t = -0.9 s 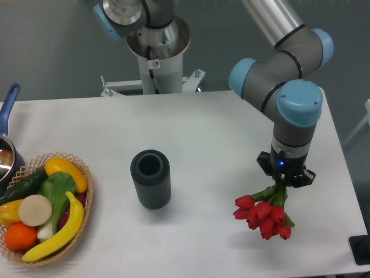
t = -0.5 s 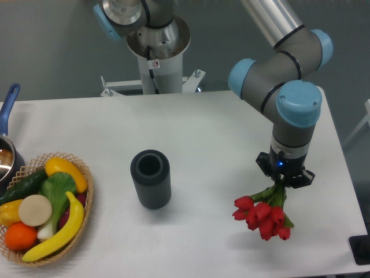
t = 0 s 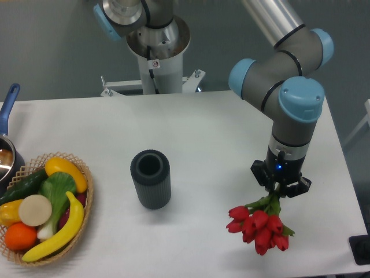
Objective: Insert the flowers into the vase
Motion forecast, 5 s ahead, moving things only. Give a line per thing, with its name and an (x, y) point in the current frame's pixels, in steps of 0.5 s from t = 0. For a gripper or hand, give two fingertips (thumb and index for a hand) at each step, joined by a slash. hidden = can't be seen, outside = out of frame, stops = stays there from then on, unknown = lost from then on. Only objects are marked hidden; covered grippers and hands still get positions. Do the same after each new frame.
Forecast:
red tulip bouquet: (261, 223) (246, 237) (211, 209) (176, 159) (147, 120) (139, 118) (136, 127) (134, 137) (133, 144) (135, 149) (146, 153)
gripper: (277, 199)/(273, 197) (251, 220)/(247, 218) (208, 207)/(204, 204) (179, 170)/(174, 166) (150, 145)/(145, 140) (142, 142)/(137, 137) (140, 149)/(135, 144) (138, 159)/(133, 153) (139, 163)/(134, 157) (142, 167)/(133, 156) (147, 169)/(134, 153)

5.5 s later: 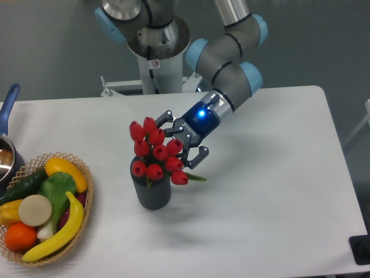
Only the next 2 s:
red tulip bouquet: (157, 156) (157, 156) (151, 144) (133, 114) (128, 99)
dark ribbed vase: (151, 179) (151, 179) (145, 169) (130, 146) (125, 134)
human hand: outside (129, 243)/(150, 236) (128, 211)/(155, 202) (119, 167)/(153, 155) (117, 158)/(151, 146)
gripper: (169, 172)/(148, 149) (178, 171)/(155, 148) (224, 162)/(195, 141) (266, 159)/(235, 145) (284, 165)/(254, 150)

